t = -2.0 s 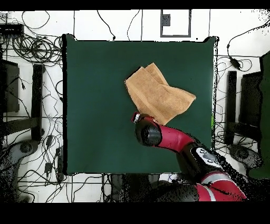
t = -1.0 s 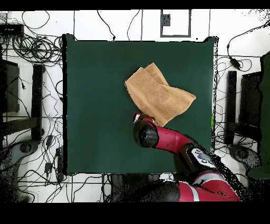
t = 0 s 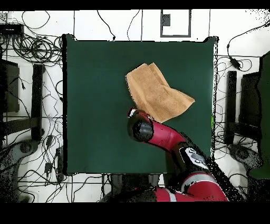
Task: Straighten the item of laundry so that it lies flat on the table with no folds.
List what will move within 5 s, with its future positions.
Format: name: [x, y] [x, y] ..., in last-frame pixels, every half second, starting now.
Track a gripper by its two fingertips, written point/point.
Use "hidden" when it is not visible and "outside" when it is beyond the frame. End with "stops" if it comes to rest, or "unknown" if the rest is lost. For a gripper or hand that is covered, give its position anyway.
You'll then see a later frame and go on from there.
tan towel: [156, 93] [152, 93] [150, 93] [148, 92] [144, 92] [139, 92] [132, 92] [127, 92] [125, 92] stops
gripper: [140, 111]/[140, 111] [132, 108]/[132, 108] [128, 104]/[128, 104] [124, 102]/[124, 102] [121, 101]/[121, 101] [112, 102]/[112, 102] [102, 100]/[102, 100] [95, 98]/[95, 98] [96, 98]/[96, 98] [99, 98]/[100, 99] [96, 99]/[103, 104]

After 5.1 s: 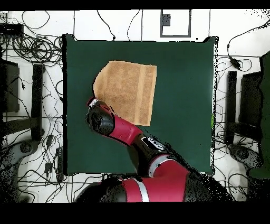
tan towel: [124, 93] [126, 93] [130, 93] stops
gripper: [96, 99]/[103, 104] [107, 97]/[113, 102] [134, 98]/[140, 103] [170, 98]/[175, 103] [177, 96]/[183, 101] [173, 96]/[178, 101] [169, 94]/[174, 98] [169, 92]/[174, 97] [150, 89]/[156, 94] [130, 87]/[136, 92] [133, 86]/[139, 91]

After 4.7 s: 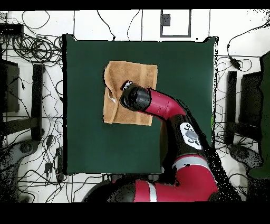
gripper: [130, 86]/[136, 91] [134, 86]/[140, 91] [134, 85]/[140, 90] [134, 85]/[140, 90] [134, 85]/[140, 90] [134, 84]/[140, 90] [134, 85]/[140, 90] [132, 85]/[137, 90] [125, 81]/[131, 86] [126, 78]/[132, 84] [125, 83]/[131, 88]

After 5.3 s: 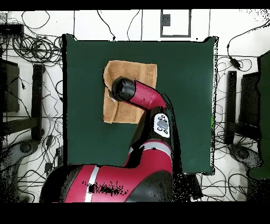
gripper: [125, 83]/[131, 88] [125, 82]/[131, 88] [125, 82]/[131, 88] [124, 82]/[130, 87] [124, 81]/[129, 87] [121, 80]/[127, 86] [111, 77]/[117, 83] [107, 77]/[114, 83] [109, 76]/[116, 82] [116, 70]/[123, 75] [134, 62]/[140, 67]

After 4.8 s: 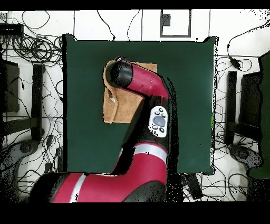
gripper: [126, 63]/[132, 69] [136, 63]/[143, 69] [131, 64]/[138, 69] [133, 64]/[140, 70] [152, 65]/[158, 71] [164, 71]/[169, 78] [160, 72]/[165, 79] [141, 70]/[147, 76] [128, 70]/[134, 76] [131, 71]/[137, 78] [130, 72]/[135, 78]

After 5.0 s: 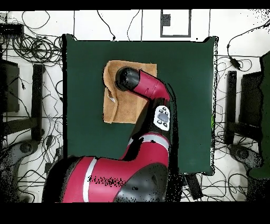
tan towel: [130, 92] [129, 91] [129, 90] [128, 90] [128, 90] [128, 90] [128, 90] [128, 90] [128, 90] [126, 90] [121, 91]
gripper: [130, 73]/[135, 78] [128, 70]/[134, 76] [127, 69]/[132, 74] [121, 69]/[127, 75] [113, 72]/[119, 78] [115, 67]/[122, 72] [117, 65]/[123, 70] [117, 68]/[123, 74] [112, 73]/[118, 79] [107, 73]/[112, 80] [100, 74]/[104, 81]

